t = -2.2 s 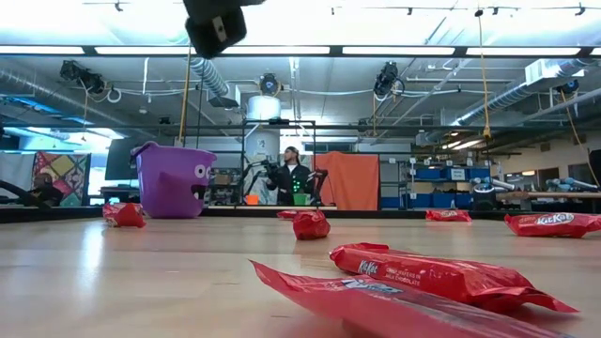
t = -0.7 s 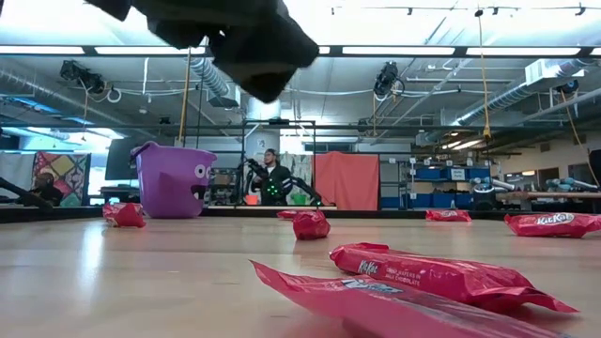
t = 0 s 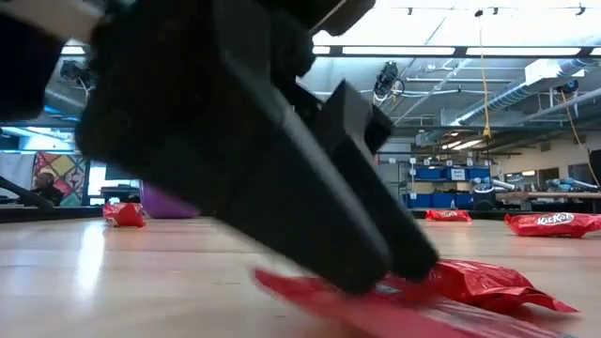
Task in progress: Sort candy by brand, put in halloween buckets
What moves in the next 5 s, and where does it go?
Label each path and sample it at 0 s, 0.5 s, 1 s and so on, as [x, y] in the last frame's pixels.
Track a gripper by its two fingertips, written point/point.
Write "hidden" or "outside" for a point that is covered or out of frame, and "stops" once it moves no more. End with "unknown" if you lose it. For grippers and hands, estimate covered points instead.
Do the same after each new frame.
red KitKat bar: [413, 314] [440, 257] hidden hidden hidden [595, 11] hidden hidden hidden hidden hidden
red KitKat bar: [445, 278] [437, 258] [447, 253] [463, 262] stops
robot's left gripper: [419, 249]/[367, 249] [341, 311]/[328, 317] outside outside outside outside outside [481, 3]/outside [397, 65]/[401, 49] [356, 106]/[356, 95] [329, 121]/[327, 110]
robot's right gripper: outside outside outside outside outside outside outside outside outside [554, 117]/[541, 121] outside

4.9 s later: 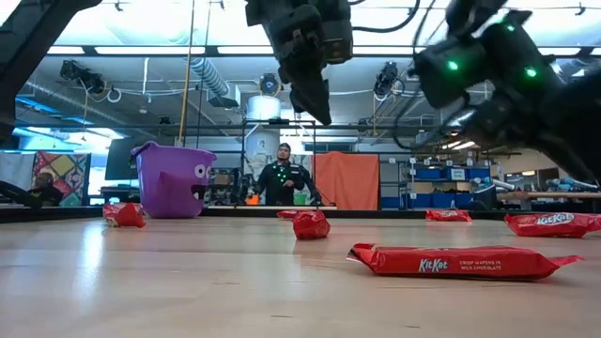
red KitKat bar: [551, 224] [551, 224] [525, 221] [485, 220] [471, 223] stops
red KitKat bar: [593, 223] [593, 223] [584, 213] [582, 118] [590, 33] hidden hidden hidden hidden hidden hidden
red KitKat bar: [296, 215] [296, 215] [296, 215] [296, 215] [296, 215] [296, 215] [296, 215] [296, 215] [296, 216] [293, 200] [285, 161]
robot's left gripper: [328, 121]/[326, 109] [320, 124]/[319, 113] [294, 135]/[294, 126] [288, 124]/[287, 113] [303, 113]/[301, 97] [317, 103]/[315, 84] [321, 105]/[322, 88] [320, 137]/[322, 130] [301, 202]/[301, 201] [292, 218]/[293, 218] [281, 197]/[281, 197]
robot's right gripper: outside/[594, 179] outside outside [538, 122]/[537, 124] outside outside outside outside outside outside/[452, 16] outside/[428, 17]

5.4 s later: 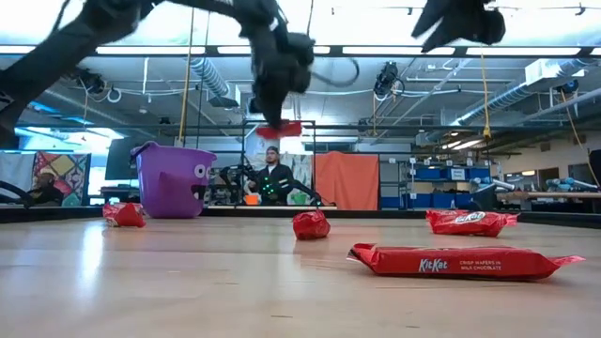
red KitKat bar: [279, 130] [223, 71] [168, 13] hidden hidden hidden hidden hidden hidden hidden hidden
robot's left gripper: [276, 131]/[276, 131] [277, 69]/[277, 68] outside outside outside outside outside outside outside [136, 20]/outside [153, 31]/[164, 5]
robot's right gripper: [414, 38]/[422, 53] [427, 53]/[431, 66] [416, 56]/[415, 72] [385, 50]/[384, 70] [346, 41]/[345, 62] [356, 128]/[358, 144] [390, 153]/[393, 155] [416, 190]/[426, 188] [420, 196]/[430, 193] [433, 193]/[435, 190] [441, 205]/[435, 200]

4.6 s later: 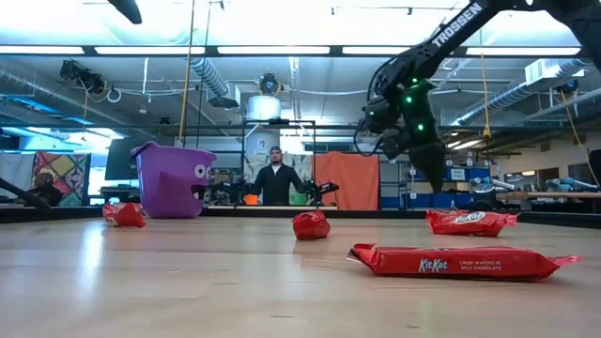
robot's left gripper: [140, 23]/outside [153, 31]/[163, 5] [153, 33]/[164, 7] [154, 34]/[164, 7] [165, 42]/[173, 19] [184, 39]/[189, 15] [187, 44]/[191, 24] [194, 48]/[196, 30] [192, 52]/[188, 35] [190, 55]/[187, 41] [203, 57]/[201, 45]
robot's right gripper: [439, 194]/[439, 191] [440, 208]/[434, 203] [430, 209]/[426, 204] [439, 198]/[435, 193] [409, 198]/[411, 194] [425, 210]/[433, 205] [425, 209]/[433, 205] [380, 202]/[394, 204] [413, 204]/[428, 201] [413, 204]/[427, 202] [362, 183]/[374, 186]

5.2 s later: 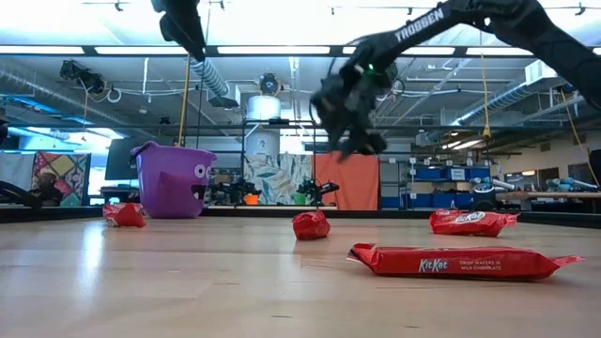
robot's left gripper: [203, 61]/[203, 49] [204, 61]/[213, 46] [215, 53]/[227, 36] [215, 53]/[228, 36] [215, 54]/[229, 37] [215, 54]/[230, 38] [214, 54]/[230, 37] [214, 54]/[230, 37] [215, 56]/[230, 41] stops
robot's right gripper: [329, 153]/[339, 162] [398, 156]/[406, 159] [452, 186]/[460, 189] [422, 180]/[428, 185] [421, 176]/[427, 177] [437, 204]/[442, 206] [447, 207]/[451, 210] [463, 212]/[466, 214] [474, 216]/[477, 217] [472, 212]/[474, 215] [462, 206]/[467, 213]

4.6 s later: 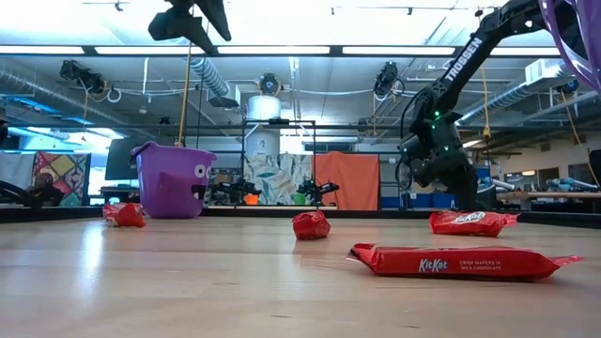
red KitKat bar: [454, 216] [458, 216] [459, 216] [461, 216] [465, 217] [462, 212] [433, 175] [360, 80] [337, 23] [333, 17] [326, 30]
robot's left gripper: [216, 56]/[229, 41] [216, 57]/[229, 42] [216, 57]/[229, 42] [216, 57]/[229, 42] [215, 57]/[229, 43] [216, 57]/[230, 42] [255, 65]/[268, 49] [285, 52]/[298, 34] [320, 10]/outside [328, 21]/outside [329, 17]/[333, 9]
robot's right gripper: [469, 213]/[472, 217] [459, 207]/[464, 213] [455, 213]/[452, 214] [462, 208]/[463, 208] [464, 217]/[468, 215] [476, 225]/[481, 223] [434, 184]/[436, 185] [346, 68]/[347, 73] [328, 15]/[328, 21] [326, 11]/[326, 17] [327, 15]/[328, 27]

